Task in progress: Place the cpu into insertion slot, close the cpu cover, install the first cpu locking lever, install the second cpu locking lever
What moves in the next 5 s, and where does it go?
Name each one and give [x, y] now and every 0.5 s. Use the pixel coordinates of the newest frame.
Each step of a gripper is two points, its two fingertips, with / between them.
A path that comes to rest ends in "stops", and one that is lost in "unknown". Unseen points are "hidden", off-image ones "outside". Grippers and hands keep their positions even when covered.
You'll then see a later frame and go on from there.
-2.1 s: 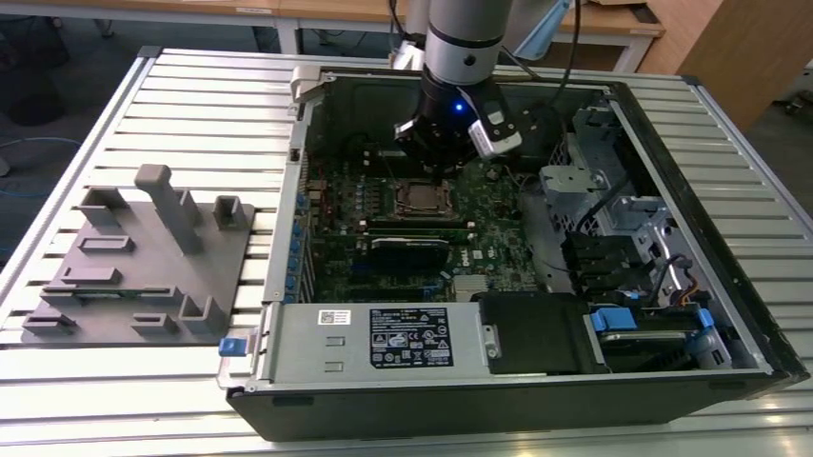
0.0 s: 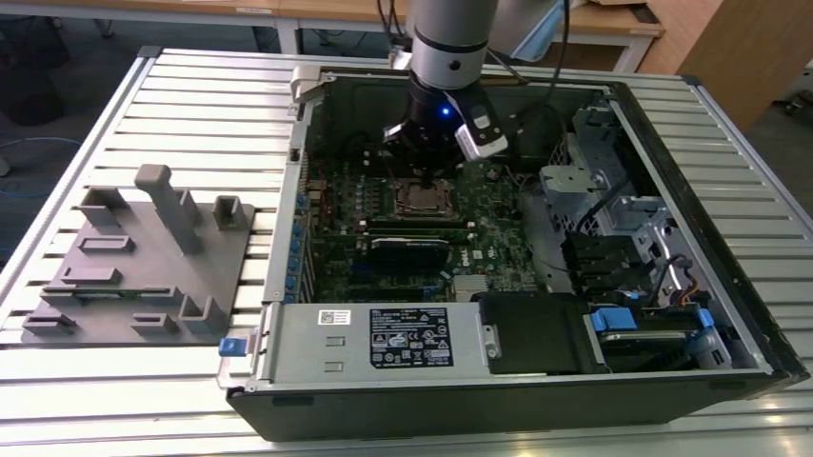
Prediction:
gripper: [426, 192]/[426, 192] [423, 193]/[423, 193] [422, 194]/[422, 194] [421, 194]/[420, 194] [417, 195]/[417, 195] [414, 196]/[414, 196] [412, 196]/[412, 196] [411, 197]/[411, 197] stops

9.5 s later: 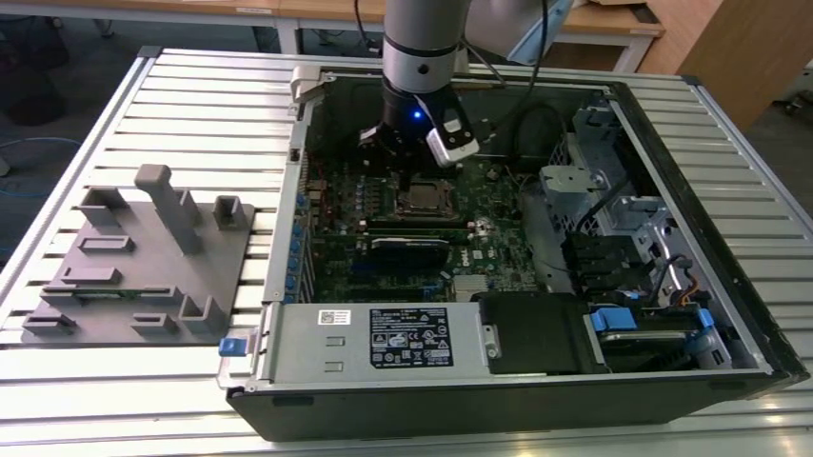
gripper: [405, 195]/[405, 195] [406, 195]/[406, 195] [409, 195]/[409, 195] [414, 195]/[413, 195] [419, 195]/[418, 195] [423, 195]/[422, 195] stops

